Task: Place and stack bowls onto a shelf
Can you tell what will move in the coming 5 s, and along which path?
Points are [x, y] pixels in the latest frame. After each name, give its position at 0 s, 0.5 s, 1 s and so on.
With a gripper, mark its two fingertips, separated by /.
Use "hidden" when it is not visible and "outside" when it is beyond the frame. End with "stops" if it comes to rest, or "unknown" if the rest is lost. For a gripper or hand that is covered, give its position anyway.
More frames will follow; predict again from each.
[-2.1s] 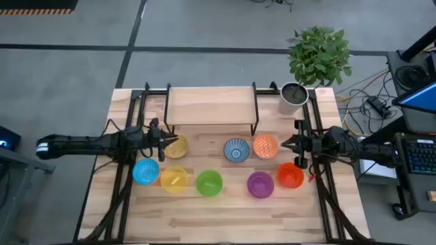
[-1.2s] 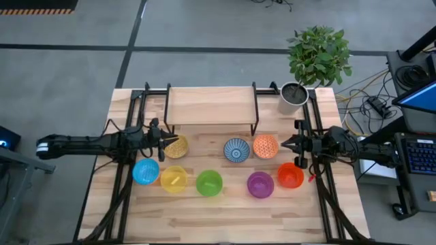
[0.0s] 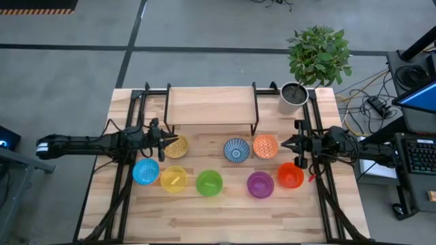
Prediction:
robot's left gripper: [178, 136]/[179, 138] [178, 136]/[179, 138] [178, 136]/[179, 138] [178, 136]/[179, 138] [178, 136]/[179, 138] [179, 131]/[179, 133] [174, 122]/[174, 124] [175, 123]/[175, 124] [175, 126]/[175, 128] [179, 132]/[178, 134] [181, 132]/[181, 134]
robot's right gripper: [278, 146]/[278, 146] [278, 146]/[278, 146] [278, 147]/[278, 146] [278, 146]/[278, 146] [278, 146]/[278, 146] [278, 146]/[278, 146] [289, 128]/[289, 128] [283, 122]/[283, 122] [260, 126]/[260, 126] [248, 146]/[248, 146] [241, 163]/[241, 163]

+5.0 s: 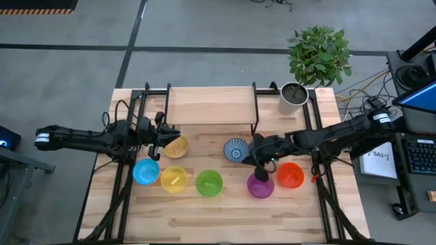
robot's right gripper: [241, 163]/[241, 163] [237, 166]/[237, 166] [238, 168]/[238, 168] [239, 153]/[239, 153] [227, 153]/[227, 153] [227, 158]/[227, 154] [230, 167]/[230, 159] [232, 163]/[232, 162] [229, 166]/[229, 166] [220, 143]/[220, 143] [232, 114]/[232, 113]

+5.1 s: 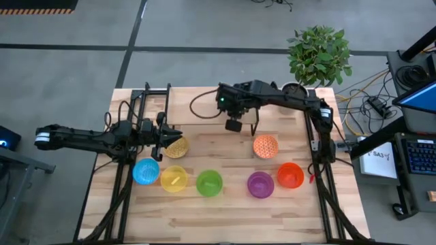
robot's left gripper: [183, 133]/[183, 135] [183, 133]/[183, 135] [183, 133]/[183, 135] [183, 133]/[182, 135] [188, 139]/[187, 141] [203, 157]/[202, 159] [184, 162]/[185, 163] [179, 178]/[180, 183] [180, 190]/[181, 198] [178, 188]/[178, 195] [178, 194]/[178, 194]
robot's right gripper: [232, 112]/[232, 111] [232, 111]/[232, 111] [233, 114]/[234, 109] [232, 116]/[233, 111] [239, 143]/[239, 139] [252, 152]/[251, 148] [253, 158]/[252, 155] stops

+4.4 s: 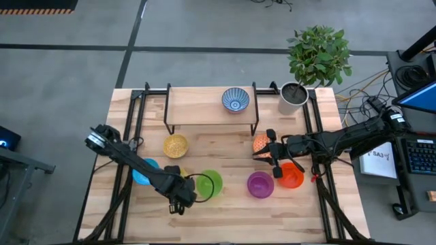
yellow plastic bowl: [174, 179] [175, 180] [176, 180] [178, 181] [179, 181] [180, 182] [183, 173] [191, 137] hidden hidden hidden
robot's left gripper: [178, 188]/[179, 195] [177, 193]/[177, 194] [184, 194]/[184, 194] [184, 191]/[185, 197] [179, 194]/[179, 203] [178, 199]/[178, 200] [181, 193]/[181, 193] [189, 136]/[189, 136] [186, 106]/[186, 106] stops

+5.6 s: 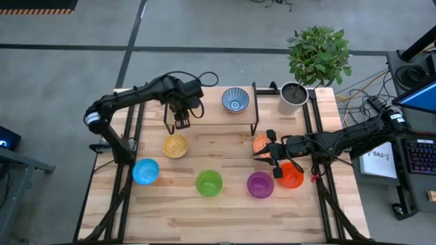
orange patterned ceramic bowl: [265, 146] [265, 146] [265, 146] [265, 146] [265, 146] [265, 146] [265, 146] [264, 146] [264, 145] [260, 146] [250, 150]
robot's left gripper: [183, 109]/[184, 115] [189, 105]/[191, 112] [198, 148]/[197, 157] [187, 156]/[185, 165] [180, 150]/[179, 158] [180, 149]/[179, 157] [180, 149]/[179, 157] [180, 149]/[179, 157] [180, 149]/[179, 157] [180, 148]/[179, 156] [180, 145]/[179, 153]
robot's right gripper: [254, 159]/[253, 156] [253, 157]/[252, 154] [251, 156]/[251, 153] [251, 159]/[251, 156] [251, 155]/[251, 152] [253, 151]/[254, 148] [258, 157]/[260, 151] [256, 157]/[258, 152] [255, 156]/[256, 152] [254, 153]/[255, 152] [246, 163]/[246, 162]

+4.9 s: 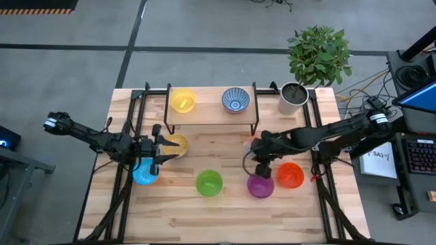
orange patterned ceramic bowl: [257, 147] [242, 128] [239, 92] [237, 91] [236, 93] [236, 94] stops
robot's right gripper: [251, 160]/[252, 159] [233, 138]/[233, 137] [233, 106]/[233, 105] [231, 104]/[231, 102] [231, 105]/[232, 103] [231, 106]/[231, 103] [231, 106]/[232, 103] [231, 105]/[232, 99] [221, 103]/[222, 102] [220, 106]/[220, 106] [240, 147]/[240, 147]

